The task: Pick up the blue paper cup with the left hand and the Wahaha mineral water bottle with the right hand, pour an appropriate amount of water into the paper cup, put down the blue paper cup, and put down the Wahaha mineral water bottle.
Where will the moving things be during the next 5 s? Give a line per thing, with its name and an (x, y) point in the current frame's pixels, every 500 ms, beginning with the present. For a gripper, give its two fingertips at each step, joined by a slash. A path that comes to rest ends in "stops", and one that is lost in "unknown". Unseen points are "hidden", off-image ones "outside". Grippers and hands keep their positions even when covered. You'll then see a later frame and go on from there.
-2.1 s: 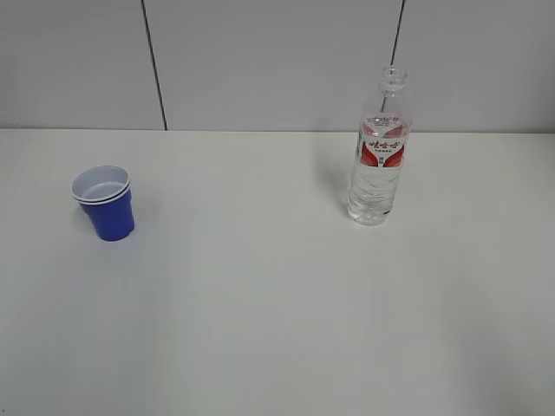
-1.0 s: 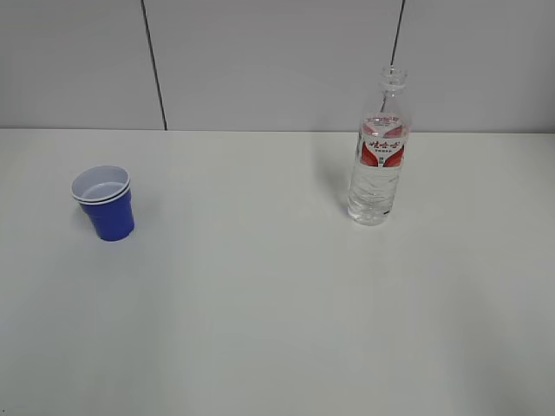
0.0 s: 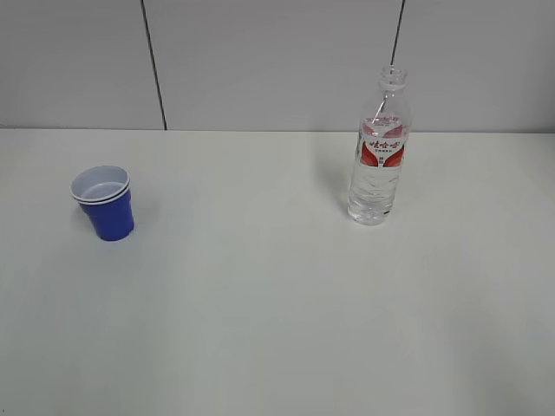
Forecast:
robot's left gripper: outside outside outside outside/(37, 196) (30, 216)/(85, 224) (61, 219)/(111, 226) (75, 224)/(123, 230) (84, 219)/(130, 225) (87, 198)/(133, 203) (89, 191)/(135, 197) (94, 185)/(132, 190)

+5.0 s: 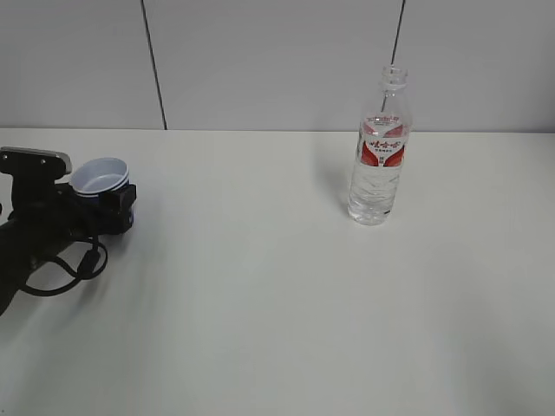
blue paper cup: (104, 194) (121, 195) (125, 203) (118, 196) (121, 200) stops
robot's left gripper: (94, 185)/(132, 190) (120, 182)/(156, 191) (115, 189)/(154, 201) (110, 183)/(150, 193) (114, 187)/(153, 199) stops
robot's right gripper: outside outside outside outside outside (478, 138)/(534, 124) (393, 183)/(441, 171) (368, 177)/(415, 170) (365, 171)/(416, 164) (356, 171)/(408, 166) (366, 168)/(419, 165)

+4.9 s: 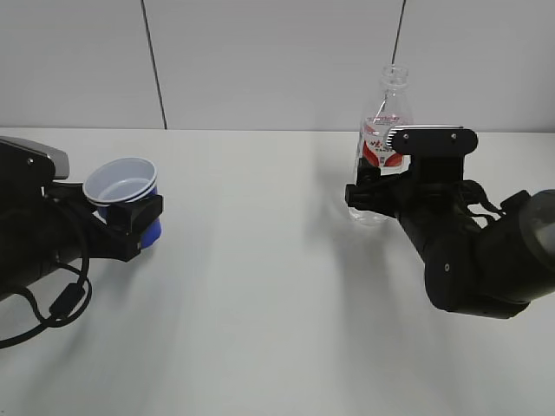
blue paper cup: (124, 203) (125, 203) (125, 203) (127, 205) (127, 205) (127, 205) (129, 207) (141, 210) (147, 205) (173, 226) (178, 242)
clear Wahaha water bottle: (380, 150) (380, 150) (380, 150) (380, 150) (380, 149) (379, 148) (376, 146) (363, 136) (330, 122) (281, 147) (278, 155)
robot's left gripper: (118, 189)/(157, 202) (118, 189)/(157, 202) (118, 189)/(157, 202) (121, 190)/(159, 204) (121, 191)/(160, 204) (122, 191)/(160, 204) (122, 191)/(160, 205) (134, 195)/(170, 212) (143, 187)/(178, 203) (173, 207)/(207, 227) (175, 226)/(208, 249)
robot's right gripper: (367, 167)/(419, 165) (363, 165)/(415, 162) (356, 168)/(405, 165) (362, 165)/(411, 162) (360, 159)/(406, 156) (354, 153)/(397, 152) (359, 150)/(393, 149) (344, 150)/(378, 144) (309, 127)/(343, 110) (268, 159)/(293, 128) (273, 161)/(291, 125)

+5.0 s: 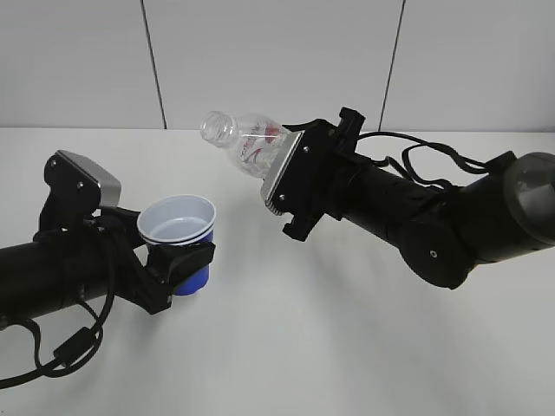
blue paper cup: (179, 244) (185, 239) (188, 242) (189, 244) (190, 251) (190, 254) (191, 255) (191, 255) (192, 257) stops
robot's left gripper: (175, 226)/(208, 250) (183, 223)/(215, 248) (185, 225)/(217, 251) (185, 225)/(217, 251) (185, 234)/(216, 261) (188, 237)/(218, 265) (188, 237)/(218, 266) (188, 237)/(218, 266) (189, 238)/(218, 267) stops
robot's right gripper: (273, 161)/(291, 125) (274, 162)/(289, 124) (276, 163)/(286, 124) (278, 163)/(284, 124) (280, 162)/(282, 124) (282, 157)/(282, 119) (283, 156)/(281, 118) stops

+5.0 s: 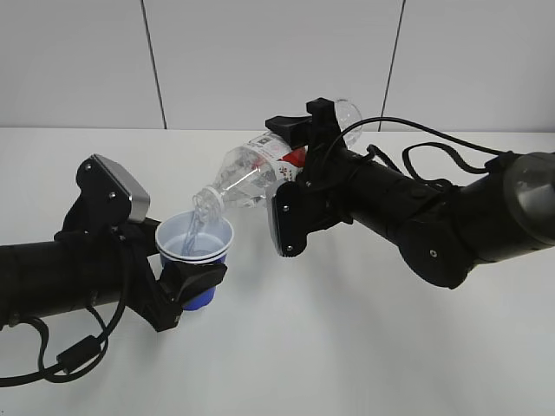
blue paper cup: (194, 259) (194, 260) (194, 259) (190, 254) (174, 232) (137, 204) (148, 201) (157, 198) stops
clear Wahaha water bottle: (281, 158) (281, 158) (281, 157) (278, 154) (275, 146) (277, 139) (278, 138) (278, 137) (279, 136) (307, 138) (330, 142)
robot's left gripper: (191, 240)/(220, 271) (190, 241)/(219, 271) (190, 241)/(219, 271) (188, 238)/(218, 267) (171, 213)/(205, 233) (129, 192)/(167, 204) (135, 188)/(172, 197) (151, 190)/(186, 199) (151, 197)/(191, 208) (121, 229)/(164, 240) (84, 202)/(133, 213)
robot's right gripper: (284, 151)/(280, 116) (284, 151)/(280, 116) (284, 151)/(280, 115) (278, 152)/(286, 113) (269, 149)/(295, 117) (269, 145)/(299, 118) (268, 145)/(298, 119) (270, 144)/(301, 118) (271, 143)/(302, 118) (291, 137)/(324, 118) (320, 144)/(353, 135)

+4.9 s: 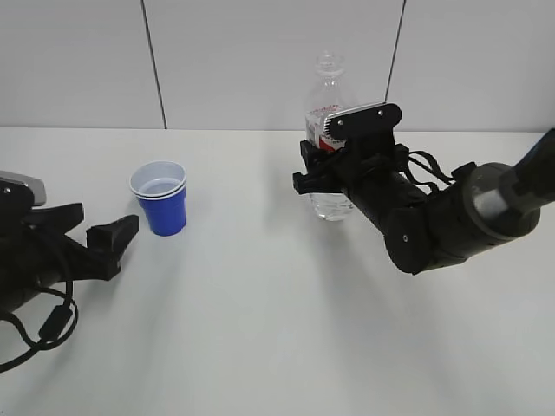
robot's left gripper: (84, 213)/(132, 224) (91, 179)/(139, 191) (91, 178)/(139, 190) (91, 178)/(138, 190) (91, 180)/(139, 191) (92, 189)/(139, 200) (90, 202)/(137, 213) outside/(39, 244) outside outside outside
robot's right gripper: (320, 142)/(353, 133) (322, 148)/(354, 141) (322, 150)/(362, 143) (321, 166)/(361, 159) (322, 195)/(360, 188) (336, 202)/(376, 194) (357, 180)/(402, 169) (392, 205)/(441, 184) (553, 298)/outside outside outside

